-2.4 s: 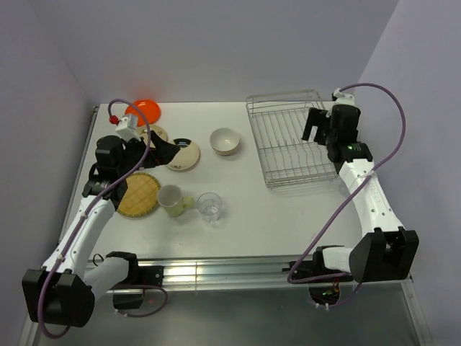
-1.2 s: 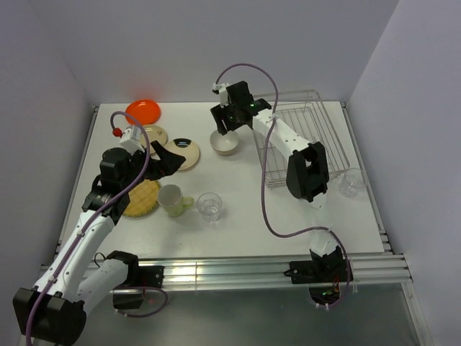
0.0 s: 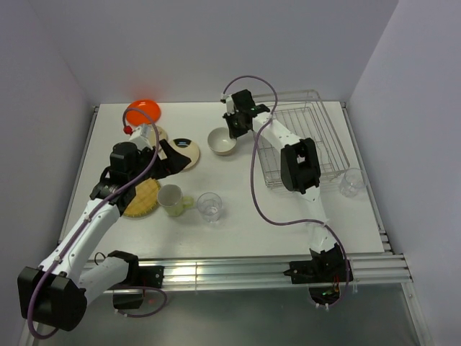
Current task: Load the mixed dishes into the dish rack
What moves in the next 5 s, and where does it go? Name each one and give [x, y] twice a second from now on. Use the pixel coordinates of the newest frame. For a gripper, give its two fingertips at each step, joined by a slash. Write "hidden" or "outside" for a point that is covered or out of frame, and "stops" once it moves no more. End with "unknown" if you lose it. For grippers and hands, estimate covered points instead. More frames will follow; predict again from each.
beige bowl: [222, 141] [215, 136] [219, 144] [223, 148] [227, 151] [228, 150] [228, 148] [225, 154] [220, 167] [219, 177] [216, 185]
robot's left gripper: [172, 164]/[190, 159] [186, 155]/[205, 163] [188, 152]/[205, 176] [187, 152]/[205, 175] [190, 155]/[210, 173] [190, 147]/[205, 143] [191, 149]/[208, 173] [197, 148]/[202, 176] [198, 148]/[201, 176] [206, 162]/[205, 190] [209, 167]/[206, 194]
robot's right gripper: [231, 137]/[231, 137] [222, 134]/[223, 134] [223, 135]/[223, 135] [229, 142]/[230, 141] [231, 145]/[231, 145] [233, 142]/[233, 141] [233, 141]/[233, 141] [227, 145]/[227, 145] [221, 162]/[222, 162] [219, 166]/[219, 166] [210, 182]/[210, 182]

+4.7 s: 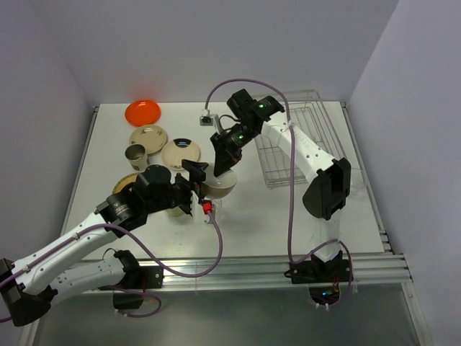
beige bowl: [218, 181] [215, 188] [213, 189] [213, 189] [213, 190] [212, 191] [212, 192] [210, 191] [207, 191] [207, 191] [219, 186]
robot's left gripper: [208, 164]/[206, 192] [210, 169]/[206, 196] [209, 169]/[205, 196] [210, 170]/[205, 196] [210, 172]/[206, 197] [208, 179]/[205, 198] [208, 180]/[205, 199] [206, 178]/[203, 196] [203, 180]/[200, 198] [202, 182]/[200, 200] [215, 178]/[216, 197]
robot's right gripper: [215, 175]/[215, 175] [208, 184]/[208, 184] [207, 185]/[207, 185] [208, 185]/[208, 185] [207, 187]/[207, 187] [208, 188]/[208, 188] [208, 189]/[208, 189] [207, 189]/[209, 188] [211, 184]/[214, 182] [223, 166]/[227, 164] [245, 144]/[249, 143]

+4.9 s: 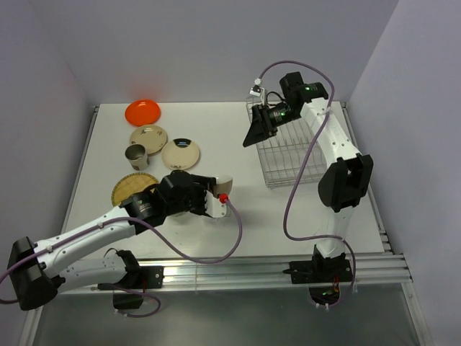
beige bowl: [217, 188] [231, 161] [244, 124] [253, 107] [264, 103] [273, 106] [276, 113] [275, 117] [277, 119] [272, 121] [263, 121]
wire dish rack: [297, 138] [297, 138] [297, 138] [297, 138] [297, 138] [297, 138] [297, 138] [297, 138] [297, 138] [292, 138] [284, 137]
robot's left gripper: [213, 179]/[213, 198] [227, 159]/[233, 177] [245, 124]/[256, 136] [258, 110]/[267, 111] [273, 105]/[279, 100] [283, 109]/[287, 101] [282, 119]/[288, 110] [281, 121]/[288, 113] [280, 123]/[289, 116] [276, 125]/[286, 119] [265, 126]/[275, 120]
robot's right gripper: [243, 145]/[247, 143] [261, 138]/[266, 136] [281, 124]/[287, 123] [292, 125]/[297, 125] [297, 130]/[303, 130] [300, 130]/[307, 130] [298, 133]/[305, 134] [298, 134]/[305, 135] [298, 135]/[304, 135] [298, 134]/[305, 135] [310, 129]/[322, 129]

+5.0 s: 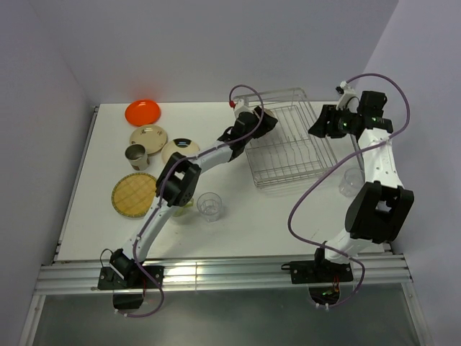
wire dish rack: [285, 137] [281, 137] [281, 137] [275, 140] [269, 144] [262, 148] [262, 148] [260, 149] [259, 149] [259, 149] [263, 145]
robot's left gripper: [265, 126]/[276, 120] [263, 127]/[273, 121] [264, 127]/[274, 121] [267, 123]/[276, 117] [275, 118]/[282, 113] [276, 123]/[282, 117] [272, 131]/[279, 123] [270, 134]/[278, 124] [263, 137]/[275, 123] [254, 141]/[267, 127] [245, 139]/[262, 129]
robot's right gripper: [309, 131]/[320, 131] [313, 124]/[325, 122] [311, 126]/[316, 125] [310, 129]/[310, 129] [303, 135]/[303, 135] [295, 137]/[295, 137] stops

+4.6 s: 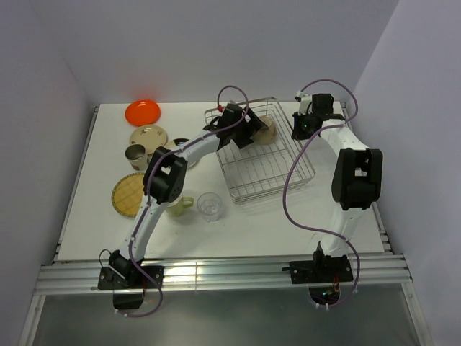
beige bowl: [264, 130] [270, 127] [278, 124] [294, 123] [298, 123] stops
light green mug: [174, 200] [174, 200] [174, 200] [174, 200] [174, 200] [174, 200] [174, 200] [173, 200] [171, 194] [182, 164] [205, 131]
wire dish rack: [259, 149] [264, 144] [271, 139] [285, 137] [292, 138] stops
robot's left gripper: [252, 141]/[266, 128] [244, 137]/[261, 127] [238, 122]/[257, 118] [220, 119]/[242, 121] [195, 135]/[219, 137] [169, 161]/[194, 156] [167, 183]/[185, 174] [174, 194]/[185, 189] [176, 191]/[178, 190] [180, 153]/[182, 151] [210, 124]/[212, 123]
robot's right gripper: [292, 138]/[292, 138] [293, 137]/[293, 137] [308, 136]/[308, 136] [323, 136]/[323, 136] [325, 135]/[329, 135] [310, 121]/[324, 117] [254, 166]/[259, 152] [253, 168]/[259, 155] [254, 166]/[259, 152] [251, 165]/[256, 153] [230, 139]/[230, 151]

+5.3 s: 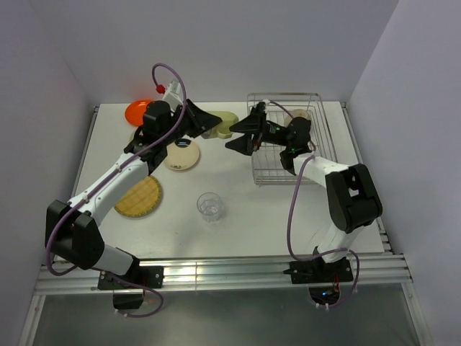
light green mug: [220, 125] [226, 130] [228, 126] [230, 122] [254, 104] [269, 97] [272, 101] [273, 105] [275, 109] stops
robot's left gripper: [219, 119]/[221, 119] [226, 126]/[228, 125] [225, 125]/[226, 124] [223, 124]/[231, 121] [197, 120]/[213, 120] [177, 139]/[197, 139] [172, 143]/[192, 142] [170, 146]/[191, 144] [170, 147]/[190, 145] [169, 148]/[190, 145] [160, 153]/[181, 147]
robot's right gripper: [229, 128]/[225, 144] [225, 129]/[224, 143] [224, 136]/[224, 139] [227, 133]/[227, 136] [254, 111]/[256, 113] [269, 115]/[272, 115] [273, 114]/[276, 113] [274, 121]/[277, 120] [276, 120]/[279, 119] [272, 118]/[287, 116] [268, 109]/[284, 105]

